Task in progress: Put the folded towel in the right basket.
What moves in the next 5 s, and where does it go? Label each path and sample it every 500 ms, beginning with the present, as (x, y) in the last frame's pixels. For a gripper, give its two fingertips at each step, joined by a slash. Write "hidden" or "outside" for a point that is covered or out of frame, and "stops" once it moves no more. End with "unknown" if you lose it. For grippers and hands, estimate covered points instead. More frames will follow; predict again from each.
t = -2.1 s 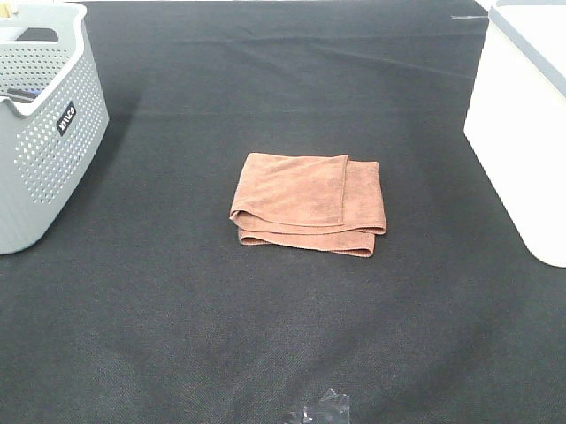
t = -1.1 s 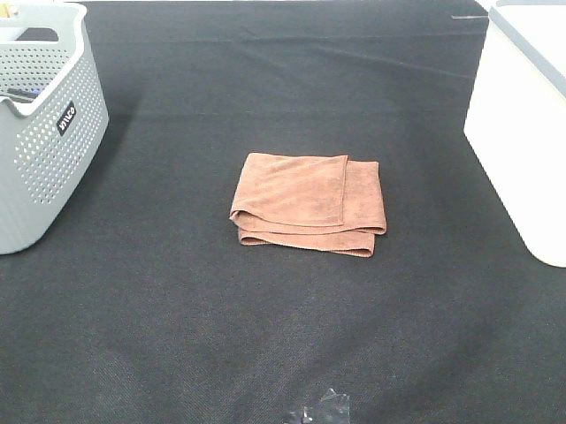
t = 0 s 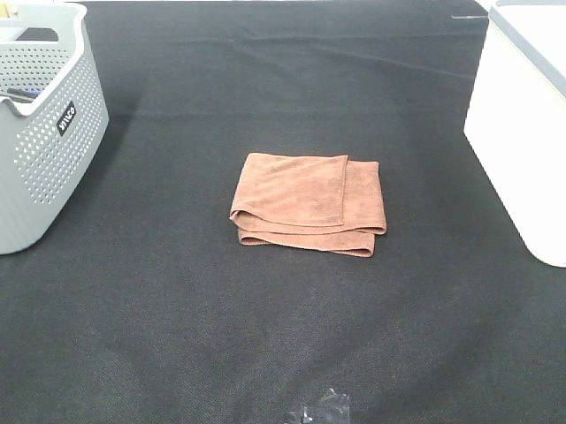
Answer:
folded orange-brown towel: (309, 203) (309, 203) (309, 203) (309, 203) (309, 203) (309, 203) (309, 203) (309, 203) (309, 203) (309, 203) (285, 203)
black robot gripper: outside outside outside outside outside (472, 65)/(552, 107) (325, 125)/(398, 156) (329, 172)/(396, 189) (333, 190)/(399, 205) (322, 188)/(389, 207) (290, 196)/(338, 207)

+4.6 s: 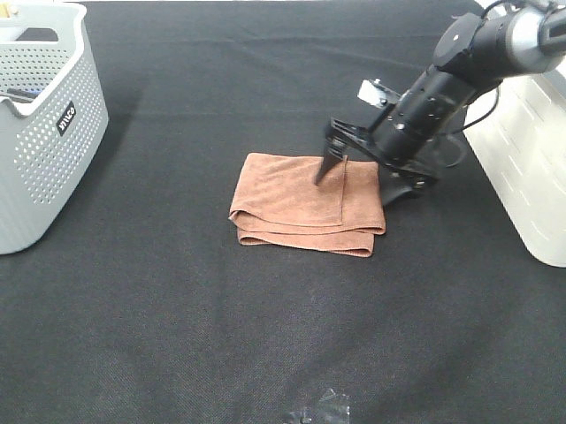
folded orange-brown towel: (309, 203) (279, 203) (277, 192) (343, 81) hidden (564, 40) hidden hidden hidden hidden hidden
black robot gripper: (316, 184)/(383, 204) (284, 199)/(327, 208) (275, 183)/(300, 186) outside outside outside outside outside outside outside outside

